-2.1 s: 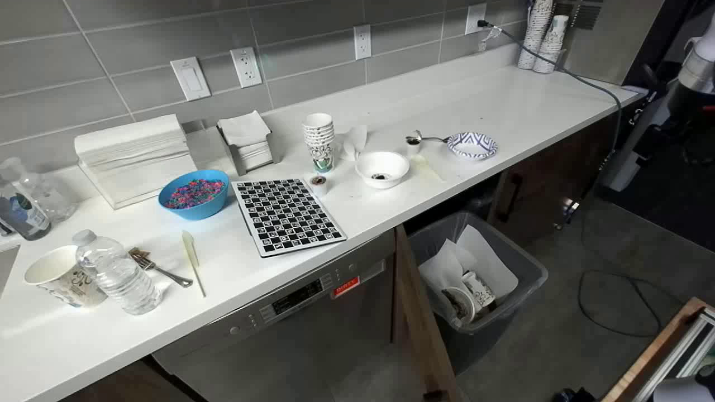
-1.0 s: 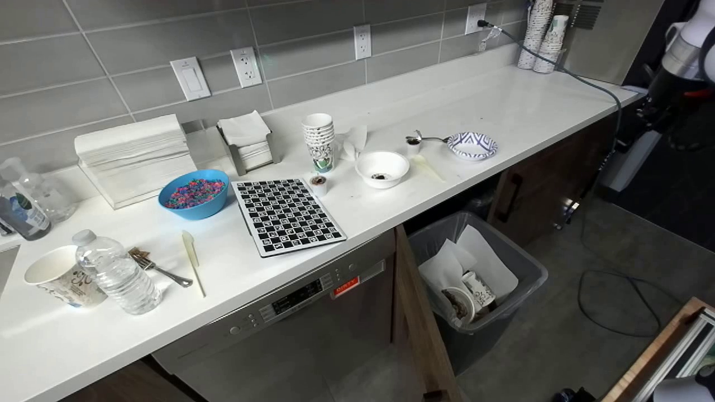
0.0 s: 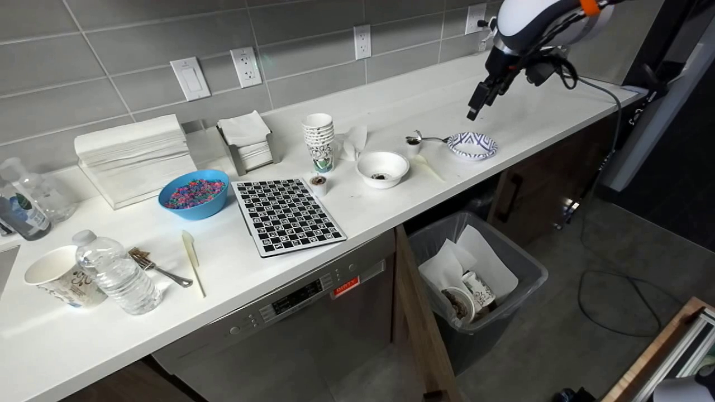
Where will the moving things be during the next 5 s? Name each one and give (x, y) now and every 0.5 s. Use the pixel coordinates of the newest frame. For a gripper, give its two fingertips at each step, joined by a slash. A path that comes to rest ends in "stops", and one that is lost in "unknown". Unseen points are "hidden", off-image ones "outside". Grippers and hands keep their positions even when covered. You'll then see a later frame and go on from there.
gripper: (486, 105)/(471, 119) (446, 116)/(433, 128) (445, 115)/(432, 127) (426, 114)/(414, 126) (416, 120)/(406, 134) (410, 129)/(402, 143) (405, 132)/(397, 147) (409, 132)/(402, 146) (413, 135)/(407, 149) stops

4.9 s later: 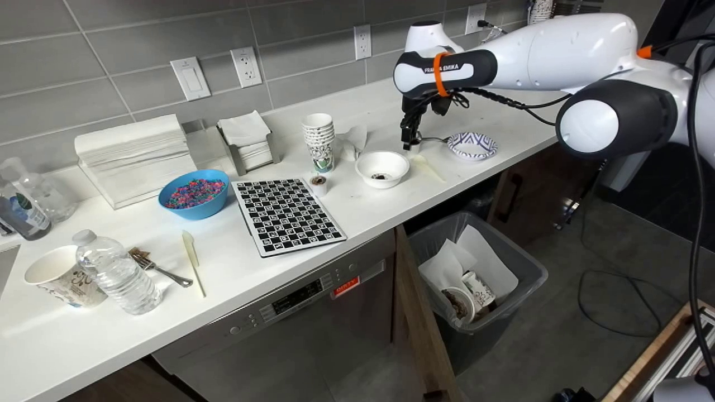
small white coffee pod: (413, 144) (413, 144) (414, 144) (414, 145) (413, 143) (407, 136) (397, 123) (393, 119) (401, 123) (408, 126) (410, 127)
gripper: (412, 139)/(407, 149) (412, 139)/(407, 149) (414, 141)/(410, 150) (414, 142)/(411, 147) (412, 143)/(411, 146) (408, 133)/(406, 135) (394, 118)/(391, 120) (388, 113)/(385, 115) (394, 117)/(392, 118) (410, 124)/(408, 126) (412, 125)/(410, 127)

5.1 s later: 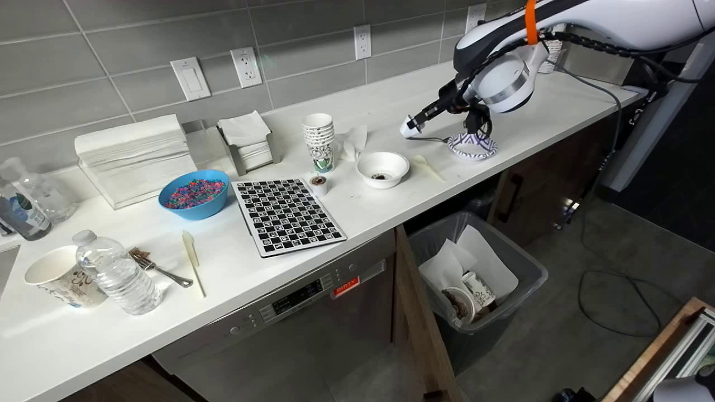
small white coffee pod: (410, 127) (410, 123) (411, 128) (411, 129) (410, 127) (410, 125) (410, 124) (413, 120) (411, 105) (412, 111) (413, 117)
gripper: (411, 126)/(409, 127) (411, 121)/(409, 122) (412, 127)/(411, 129) (413, 132)/(411, 133) (413, 124)/(411, 125) (412, 124)/(410, 126) (412, 124)/(411, 125) (415, 120)/(414, 121) (413, 106)/(412, 106) (416, 111)/(414, 111) (416, 118)/(414, 118)

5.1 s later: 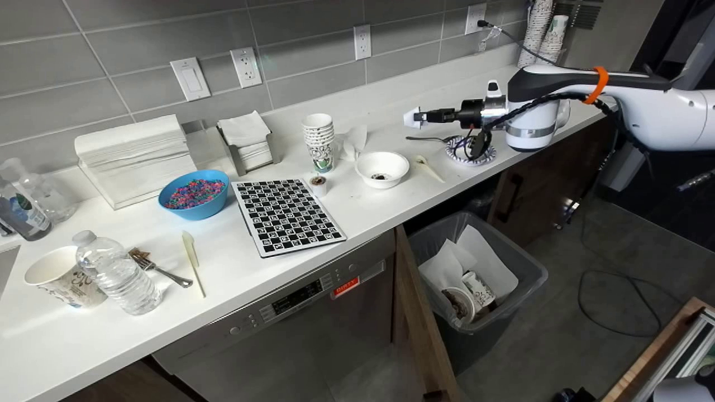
small white coffee pod: (413, 118) (413, 115) (412, 115) (411, 116) (410, 116) (410, 115) (410, 113) (411, 103) stops
gripper: (415, 118)/(414, 119) (414, 115)/(413, 116) (413, 116)/(412, 117) (414, 114)/(413, 116) (411, 116)/(410, 118) (411, 116)/(410, 117) (412, 115)/(411, 116) (413, 101)/(412, 102) stops

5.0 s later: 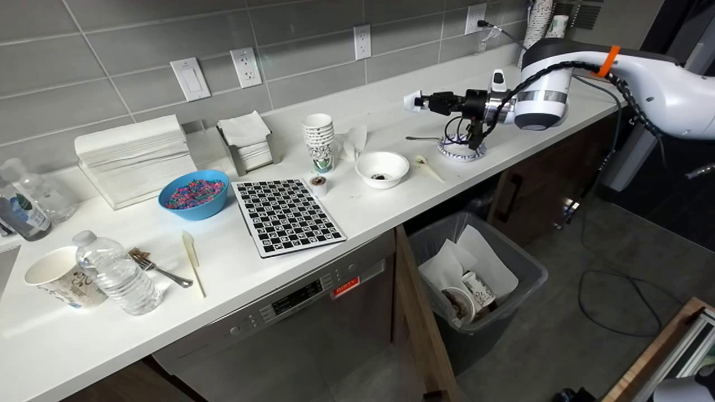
small white coffee pod: (413, 102) (415, 102) (413, 102) (415, 97) (411, 105) (408, 112) (407, 117) (408, 122) (411, 127) (414, 132) (418, 133)
gripper: (415, 102)/(414, 104) (416, 104)/(415, 106) (414, 101)/(413, 103) (417, 94)/(417, 97) (413, 106)/(412, 108) (409, 112)/(408, 115) (410, 117)/(409, 120) (408, 117)/(407, 120) (410, 124)/(409, 127) (415, 128)/(414, 131) (418, 131)/(418, 134)

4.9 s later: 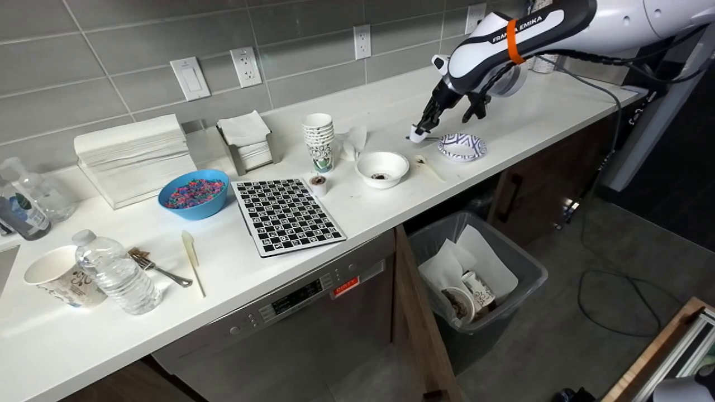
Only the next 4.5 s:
small white coffee pod: (418, 133) (420, 133) (422, 133) (422, 132) (422, 132) (422, 133) (422, 133) (423, 135) (425, 138) (428, 143)

